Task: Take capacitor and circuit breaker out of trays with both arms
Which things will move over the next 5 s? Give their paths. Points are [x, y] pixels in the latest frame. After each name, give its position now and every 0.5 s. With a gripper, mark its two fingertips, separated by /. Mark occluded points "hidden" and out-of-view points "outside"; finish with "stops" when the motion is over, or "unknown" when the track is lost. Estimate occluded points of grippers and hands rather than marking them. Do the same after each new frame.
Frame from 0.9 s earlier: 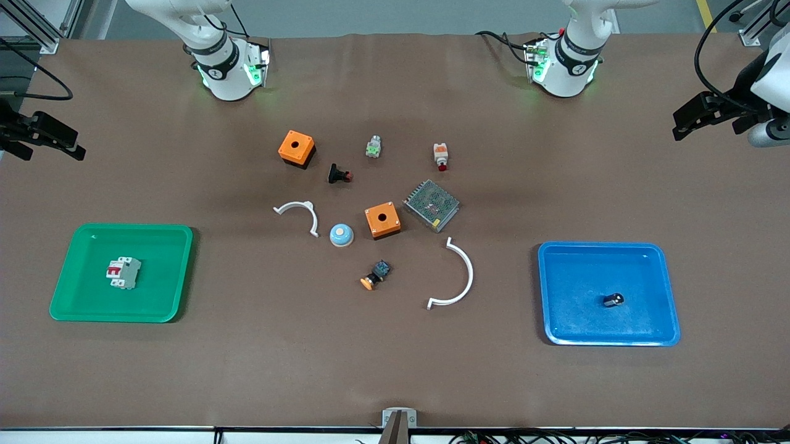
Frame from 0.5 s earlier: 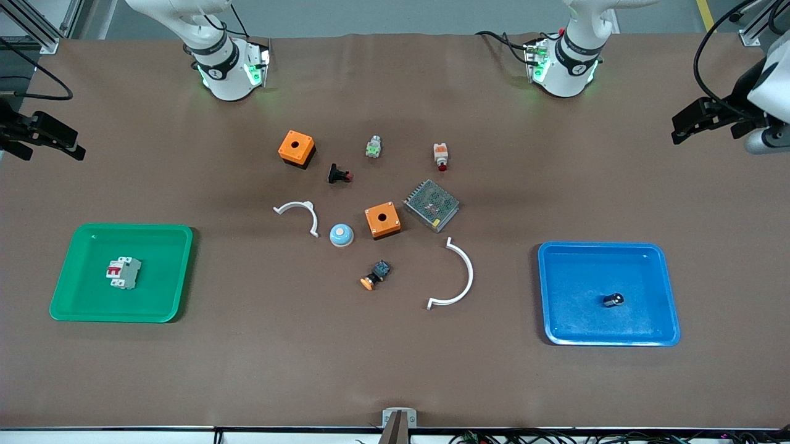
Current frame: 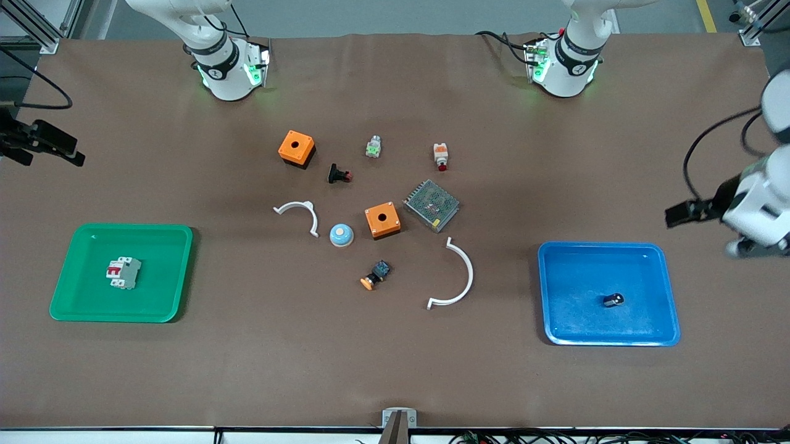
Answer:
white and red circuit breaker: [123, 273] [123, 273] [123, 273] [123, 273] [123, 273] [123, 273] [118, 274] [130, 273] [191, 266] [259, 259] [281, 263]
small black capacitor: [614, 300] [614, 300] [614, 300] [614, 300] [614, 300] [614, 300] [615, 299] [613, 293] [581, 275] [486, 264] [433, 263]
robot's left gripper: [671, 221]/[719, 216] [641, 281]/[680, 276] [619, 300]/[651, 295] [610, 306]/[636, 302] [608, 305]/[631, 302] [607, 303]/[627, 300] [609, 302]/[621, 301] [615, 300]/[627, 298] [577, 279]/[590, 276] [485, 267]/[497, 261] [435, 267]/[445, 261]
robot's right gripper: [32, 160]/[80, 161] [55, 222]/[98, 225] [66, 269]/[104, 270] [91, 283]/[124, 282] [98, 281]/[130, 280] [106, 275]/[136, 273] [118, 275]/[131, 274] [111, 275]/[125, 274] [186, 266]/[200, 266] [255, 259]/[269, 261] [276, 263]/[289, 265]

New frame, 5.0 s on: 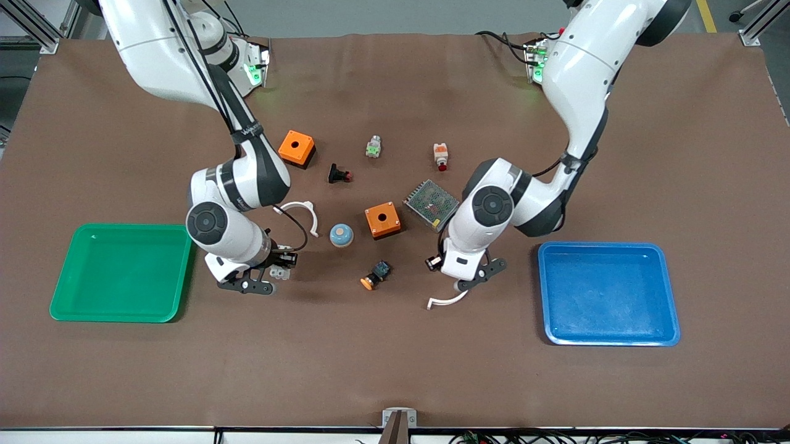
robot's left gripper: [437, 267]/[447, 261] [426, 268]/[438, 261] [439, 282]/[471, 270] [538, 267]/[581, 257] [611, 225]/[660, 215] [680, 173]/[736, 167] [681, 145]/[736, 139] [671, 141]/[724, 136] [665, 139]/[718, 135] [664, 139]/[717, 135] [656, 139]/[707, 136]
robot's right gripper: [275, 263]/[289, 264] [280, 268]/[293, 269] [276, 267]/[298, 270] [240, 268]/[275, 268] [137, 243]/[179, 240] [75, 219]/[120, 218] [63, 218]/[109, 217] [36, 187]/[86, 186] [17, 161]/[67, 161] [29, 158]/[78, 157] [30, 158]/[79, 157]

